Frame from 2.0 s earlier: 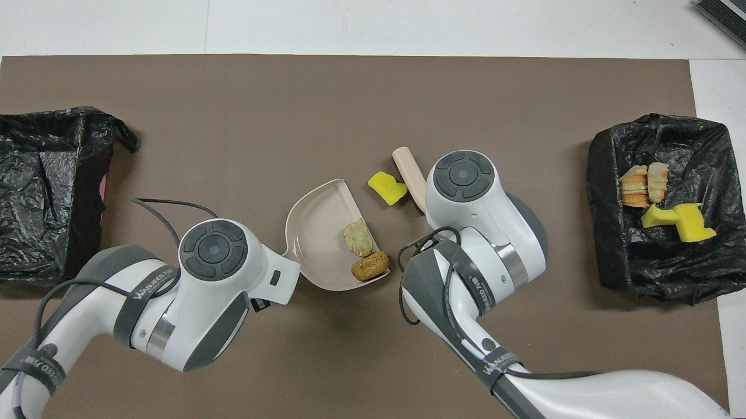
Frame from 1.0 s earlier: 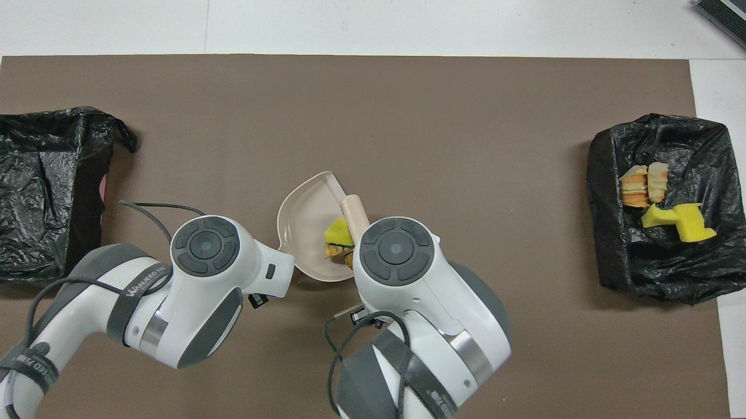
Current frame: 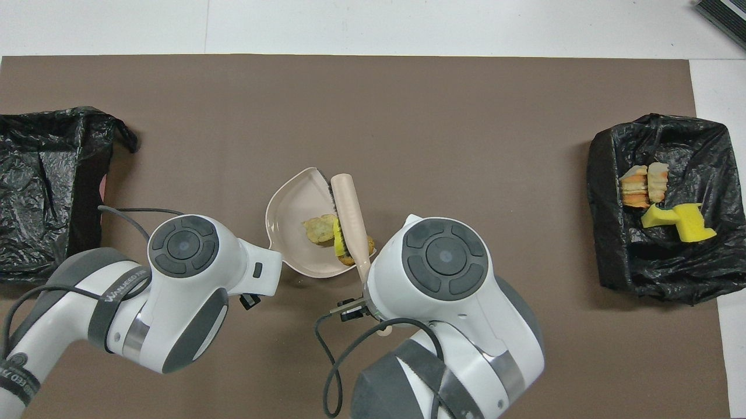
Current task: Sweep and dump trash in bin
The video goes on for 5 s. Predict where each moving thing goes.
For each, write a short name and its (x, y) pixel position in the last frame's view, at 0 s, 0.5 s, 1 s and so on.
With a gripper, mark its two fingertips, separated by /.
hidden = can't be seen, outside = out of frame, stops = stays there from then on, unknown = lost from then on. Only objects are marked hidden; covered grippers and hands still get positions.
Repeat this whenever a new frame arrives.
beige dustpan: (307, 227) (313, 234) (288, 212) (246, 177) (223, 183) (196, 216) (180, 216) (191, 218) (206, 211) (207, 198) (193, 189)
beige hand brush: (360, 244) (332, 244) (377, 242) (388, 288) (377, 309) (365, 246) (320, 190) (286, 198) (263, 226) (256, 229) (263, 218)
yellow and green sponge piece: (343, 237) (347, 237) (330, 201) (301, 147) hidden (251, 187) (249, 189) (247, 191) (229, 210) (226, 209) (230, 197)
pale bread piece: (321, 229) (327, 235) (298, 207) (252, 165) (227, 169) (204, 206) (195, 214) (204, 219) (203, 227) (206, 218) (204, 206)
golden brown nugget: (357, 250) (363, 252) (339, 221) (299, 173) (274, 179) (245, 232) (225, 247) (230, 251) hidden hidden (230, 221)
robot's left gripper: (246, 281)/(238, 268) (257, 292)/(248, 280) (249, 286)/(238, 276) (203, 255)/(190, 246) (174, 267)/(161, 258) (118, 282)/(109, 269) (84, 255)/(80, 240) (106, 247)/(103, 232) (127, 240)/(125, 225) (131, 238)/(128, 224) (122, 237)/(116, 223)
robot's right gripper: (387, 304)/(372, 308) (348, 307)/(332, 310) (396, 293)/(381, 294) (405, 349)/(389, 351) (391, 376)/(376, 377) (377, 310)/(362, 312) (330, 238)/(316, 240) (304, 244)/(292, 248) (289, 274)/(277, 279) (284, 278)/(271, 284) (291, 277)/(279, 282)

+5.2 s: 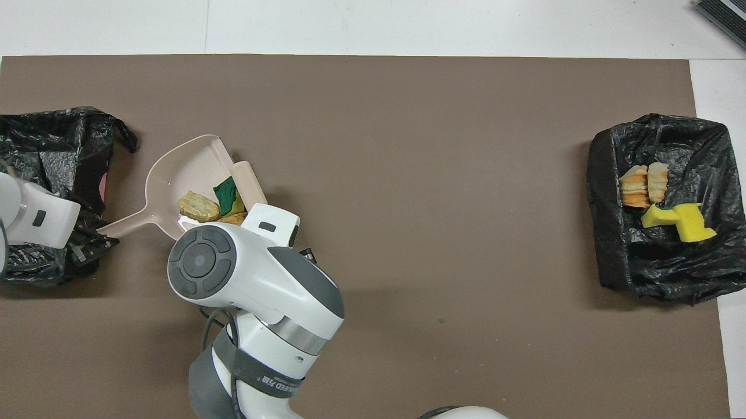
beige dustpan: (186, 189) (170, 190) (167, 192) (154, 196) (133, 197) (95, 196) (38, 196) (4, 221) hidden hidden hidden
beige hand brush: (265, 218) (258, 210) (253, 207) (256, 201) (276, 193) (295, 204) (336, 257) (355, 344) (358, 351) stops
yellow and green sponge piece: (228, 196) (216, 192) (208, 194) (188, 194) (162, 191) (125, 191) (56, 196) hidden hidden (2, 184) (5, 169)
pale bread piece: (198, 207) (183, 208) (179, 211) (162, 214) (133, 213) (93, 215) (23, 216) hidden hidden (3, 210) (16, 218)
golden brown nugget: (230, 221) (217, 219) (212, 221) (196, 224) (172, 224) (136, 225) (65, 230) (2, 229) (8, 229) (29, 227) (56, 203)
robot's left gripper: (115, 240)/(109, 226) (102, 244)/(95, 230) (98, 247)/(91, 234) (84, 254)/(78, 240) (35, 259)/(28, 245) outside outside outside outside outside outside
robot's right gripper: (293, 273)/(281, 279) (291, 261)/(279, 269) (291, 253)/(280, 262) (310, 228)/(302, 238) (320, 233)/(310, 242) (348, 283)/(335, 288) (350, 361)/(336, 363) (359, 409)/(346, 409) (363, 415)/(350, 415) (363, 412)/(350, 413) (370, 412)/(344, 413)

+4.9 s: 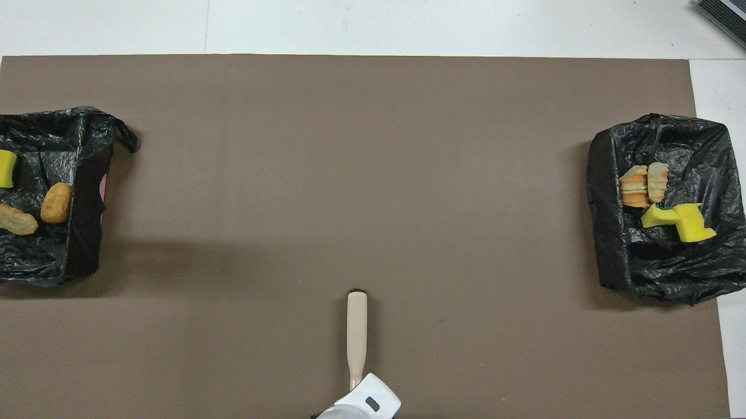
beige dustpan: hidden (31, 134) (96, 108) (187, 90) (261, 112) (366, 153) (382, 164) (382, 173) stops
robot's left gripper: outside outside (4, 156)/outside (188, 177)/(168, 170) (326, 210)/(309, 208) (379, 230)/(364, 228) (394, 236)/(369, 236) (353, 208)/(307, 210) (246, 197)/(197, 193) (138, 207)/(84, 199) (87, 198)/(22, 192)
robot's right gripper: (367, 412)/(346, 413) (380, 398)/(335, 398) (414, 311)/(366, 300) (530, 230)/(476, 211) (627, 214)/(563, 197) (704, 189)/(632, 175) (703, 190)/(631, 176) (702, 195)/(631, 187) stops

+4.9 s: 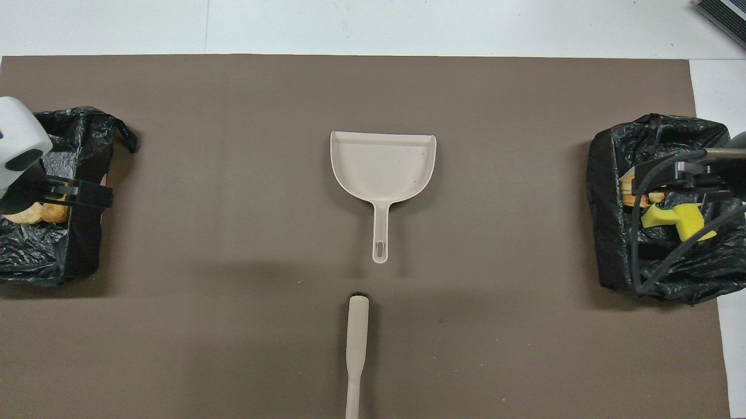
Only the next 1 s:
robot's left gripper: (103, 197)/(42, 191) (50, 207)/outside (57, 203)/outside

